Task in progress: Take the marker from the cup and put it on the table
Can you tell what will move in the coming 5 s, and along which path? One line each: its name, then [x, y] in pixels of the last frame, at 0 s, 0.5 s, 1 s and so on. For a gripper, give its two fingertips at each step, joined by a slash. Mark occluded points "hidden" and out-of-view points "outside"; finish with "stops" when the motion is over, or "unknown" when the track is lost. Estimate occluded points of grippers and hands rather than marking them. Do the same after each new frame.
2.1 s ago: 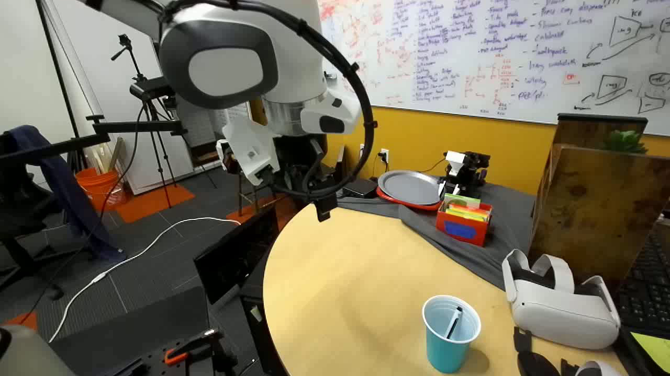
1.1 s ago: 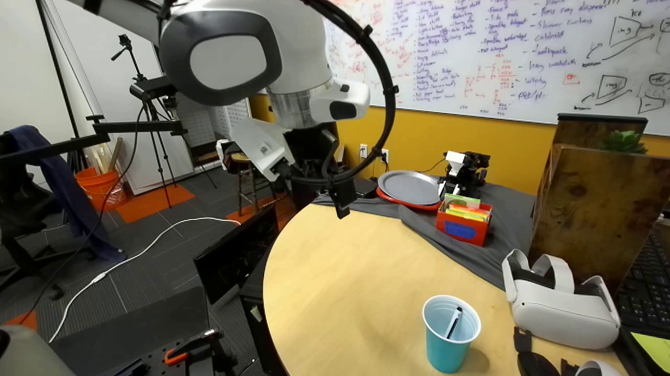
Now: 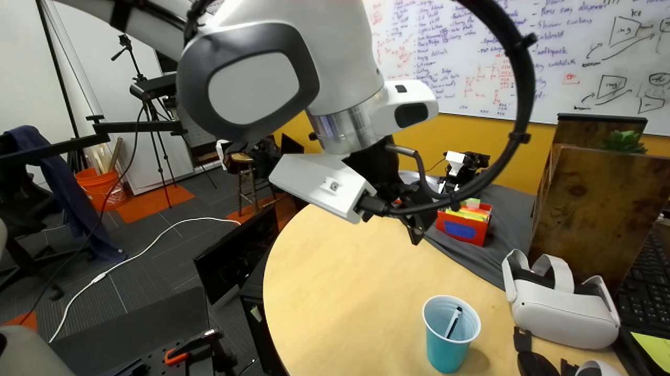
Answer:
gripper: [418, 238]/[372, 219] [455, 263]/[400, 241] [475, 288]/[416, 266] [483, 301]/[426, 279] [473, 315]/[419, 291] [472, 318]/[419, 293] [464, 319]/[413, 293] [458, 317]/[422, 297] [462, 321]/[430, 304] [464, 329]/[438, 314] [466, 329]/[442, 315]

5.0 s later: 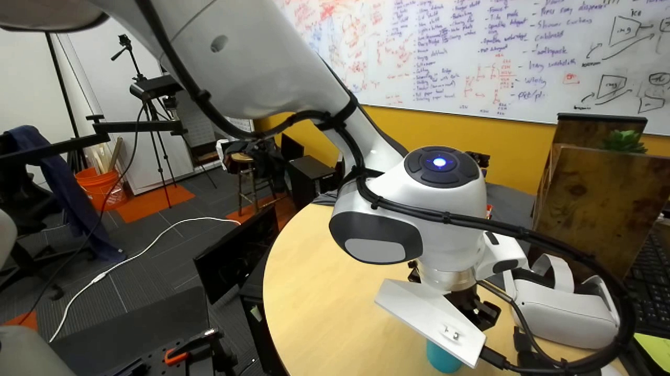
gripper: [466, 329]/[442, 315] [466, 329]/[444, 317] [467, 332]/[443, 318] [458, 330]/[453, 328] [459, 330]/[454, 327] [466, 323]/[461, 320] [461, 309]/[456, 306] [460, 290]/[455, 288] [461, 255]/[455, 254] [452, 227]/[447, 226] [430, 238]/[425, 237]

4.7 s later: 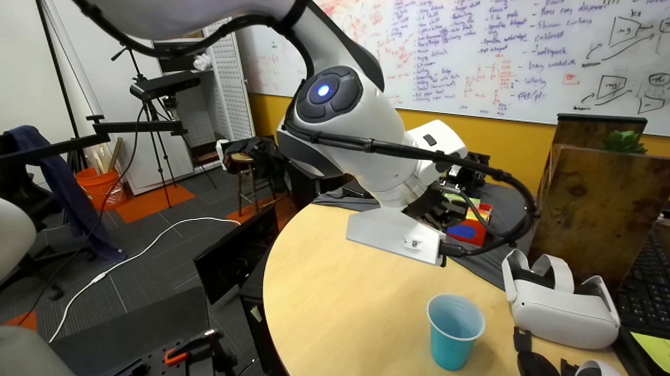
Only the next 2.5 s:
black and white marker: [449, 240] hidden [386, 268] [377, 272] [370, 278] [369, 279]
gripper: [446, 229]/[440, 228] [422, 245]/[417, 244] [398, 255]/[394, 254] [382, 261]/[378, 260] [374, 263]/[368, 261] [383, 264]/[356, 259]

